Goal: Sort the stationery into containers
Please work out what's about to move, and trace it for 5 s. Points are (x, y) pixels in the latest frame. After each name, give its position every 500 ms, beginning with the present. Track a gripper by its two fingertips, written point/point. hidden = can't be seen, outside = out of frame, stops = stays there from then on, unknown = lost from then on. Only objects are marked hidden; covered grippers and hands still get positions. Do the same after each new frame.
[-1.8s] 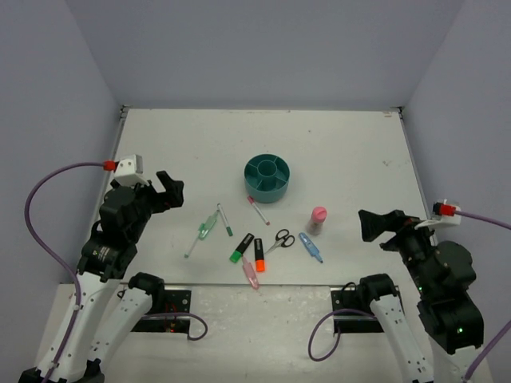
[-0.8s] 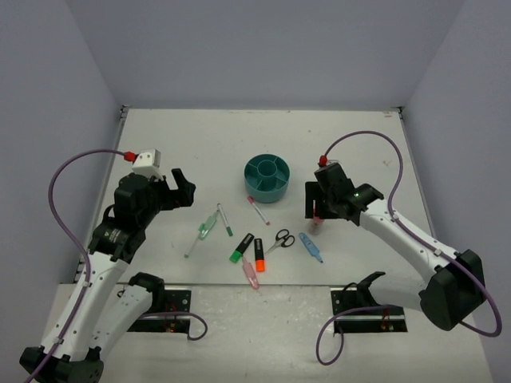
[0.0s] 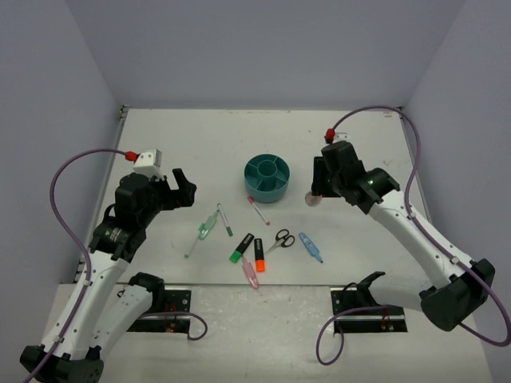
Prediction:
pink-capped bottle: (315, 192) (283, 170) (268, 162) (272, 164) (272, 170) stops
blue correction tape pen: (311, 247) (311, 247) (311, 247) (311, 247) (311, 247) (311, 247) (311, 247) (310, 247) (308, 250) (301, 249) (280, 247)
robot's left gripper: (166, 188)/(194, 186) (166, 188)/(194, 186) (166, 188)/(194, 186) (166, 188)/(195, 186) (166, 188)/(195, 186) (167, 188)/(195, 186) (167, 188)/(195, 186) (166, 188)/(195, 186) (167, 188)/(196, 187) (169, 188)/(197, 187) (216, 203)/(233, 206)
robot's right gripper: (314, 187)/(327, 187) (280, 144)/(293, 142) (266, 154)/(277, 151) (268, 156)/(280, 153) (265, 157)/(287, 151) (298, 205)/(321, 199) (303, 236)/(318, 231) (300, 244)/(313, 240) (300, 244)/(306, 242) (297, 242)/(302, 240) (263, 246)/(268, 241)

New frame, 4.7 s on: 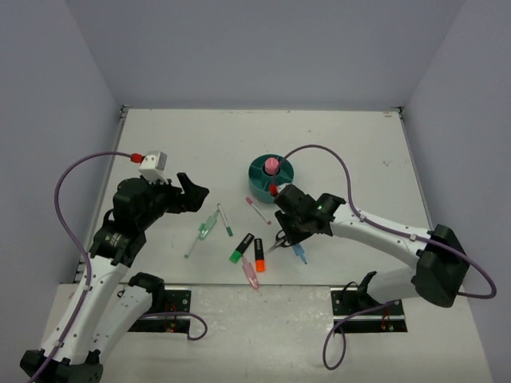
blue correction tape pen: (298, 248) (267, 247) hidden hidden hidden hidden (259, 226) (260, 230) (256, 231) (254, 229) (249, 221)
robot's left gripper: (182, 189)/(207, 190) (230, 211)/(244, 216) (246, 217)/(260, 219) (242, 213)/(256, 216) (256, 217)/(258, 217) (256, 216)/(257, 217) (251, 209)/(252, 210) (254, 216)/(255, 217) (252, 216)/(253, 218) (247, 214)/(247, 216) (246, 208)/(248, 228)
robot's right gripper: (290, 240)/(295, 237) (258, 243)/(262, 238) (258, 233)/(262, 227) (256, 227)/(261, 221) (253, 226)/(258, 220) (247, 228)/(264, 211) (262, 244)/(270, 233) (264, 245)/(268, 237) (262, 247)/(262, 245) (259, 246)/(259, 243) (253, 236)/(254, 235)

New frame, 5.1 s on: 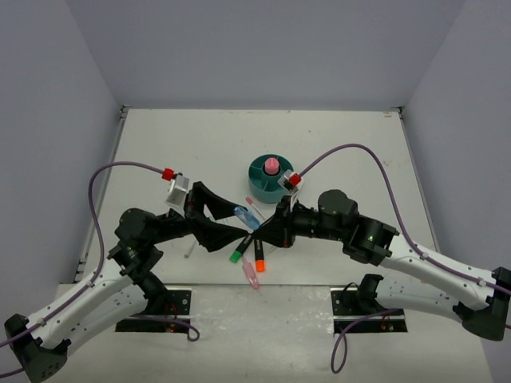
blue correction tape pen: (248, 219) (252, 218) (253, 219) (254, 229) (252, 233) (251, 227) (250, 238) (250, 241) (251, 241) (250, 239) (250, 236)
robot's left gripper: (246, 209)/(247, 230) (251, 217)/(247, 245) (236, 195)/(243, 219) (249, 203)/(251, 215) (251, 211)/(251, 213) (241, 197)/(242, 200) (249, 215)/(249, 219) (248, 224)/(248, 228) (248, 224)/(247, 228) (249, 222)/(249, 225) (249, 214)/(249, 217)
robot's right gripper: (252, 233)/(254, 232) (253, 223)/(254, 222) (254, 221)/(255, 219) (252, 230)/(253, 228) (248, 239)/(250, 227) (257, 266)/(263, 242) (263, 249)/(268, 233) (261, 258)/(262, 239) (265, 249)/(267, 234) (257, 257)/(258, 245) (260, 263)/(258, 248)

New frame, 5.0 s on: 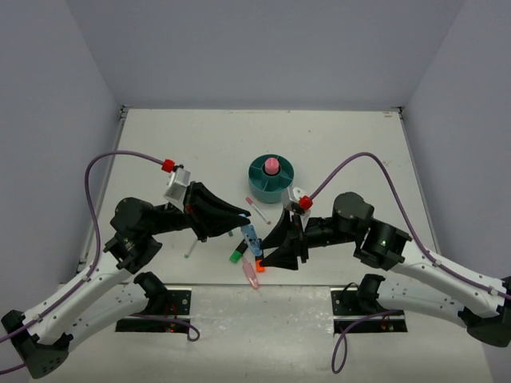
blue correction tape pen: (250, 236) (250, 232) (250, 227) (249, 220) (247, 210) (250, 198) (252, 176) (250, 152) (258, 156) (264, 162) hidden
robot's left gripper: (249, 214)/(249, 217) (251, 212)/(250, 215) (251, 214)/(251, 217) (253, 205)/(253, 208) (248, 191)/(248, 193) (252, 181)/(254, 182) (248, 159)/(251, 159) (246, 134)/(249, 134) (261, 143)/(263, 144) (256, 145)/(269, 149) (203, 128)/(228, 125)
robot's right gripper: (260, 263)/(258, 248) (254, 252)/(254, 248) (255, 247)/(255, 243) (250, 234)/(251, 230) (246, 218)/(247, 215) (263, 222)/(279, 201) (304, 217)/(327, 205) (313, 226)/(334, 214) (317, 235)/(336, 221) (316, 239)/(334, 224) (276, 237)/(300, 229)

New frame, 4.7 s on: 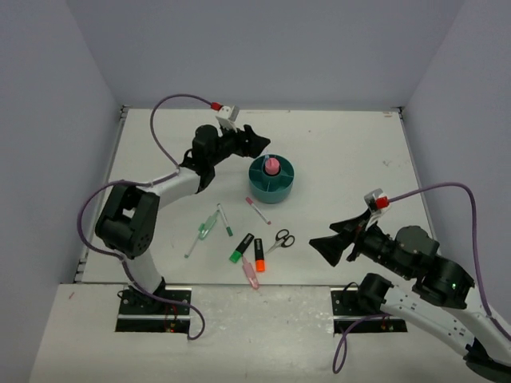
pink correction tape pen: (250, 273) (250, 273) (250, 273) (250, 273) hidden hidden hidden (264, 234) (268, 229) (265, 228) (259, 224)
robot's left gripper: (251, 135)/(269, 141) (182, 151)/(207, 145) (131, 192)/(162, 183) (132, 199)/(163, 190) (137, 197)/(167, 189) (139, 196)/(169, 190) (150, 195)/(180, 190) (223, 201)/(236, 202) (256, 211)/(263, 213) (265, 213)/(267, 214) (262, 211)/(263, 211)
robot's right gripper: (310, 239)/(329, 225) (266, 244)/(292, 237) (234, 246)/(252, 242) (239, 274)/(254, 267) (245, 281)/(258, 274) (248, 283)/(256, 279) (255, 275)/(260, 273) (267, 246)/(273, 243) (269, 243)/(275, 241) (265, 241)/(271, 239) (259, 243)/(265, 241)

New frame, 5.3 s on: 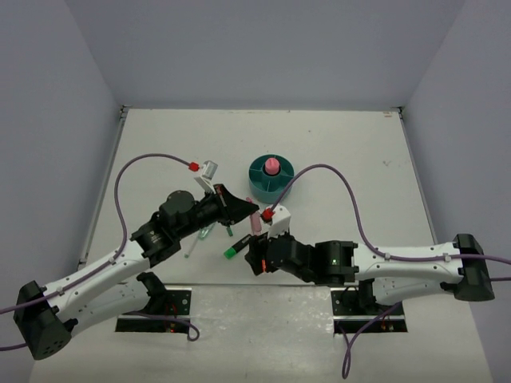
pink correction tape pen: (255, 221) (262, 215) (267, 219) (269, 219) (276, 217) (275, 222) (270, 244) (271, 244) (269, 237) (270, 248) (268, 248)
robot's left gripper: (256, 205)/(257, 205) (265, 204)/(265, 204) (271, 206)/(271, 206) (275, 214)/(275, 214) (272, 210)/(275, 213) (264, 194)/(276, 207) (276, 208)/(276, 220) (280, 225)/(279, 228) (276, 219)/(276, 222) (272, 217)/(272, 220) (275, 229)/(276, 232)
robot's right gripper: (247, 255)/(264, 246) (259, 244)/(270, 239) (261, 236)/(269, 233) (262, 225)/(267, 224) (263, 227)/(266, 226) (264, 232)/(265, 231) (263, 256)/(263, 254) (263, 254)/(263, 252) (262, 239)/(263, 236) (258, 234)/(259, 231) (259, 236)/(265, 219)

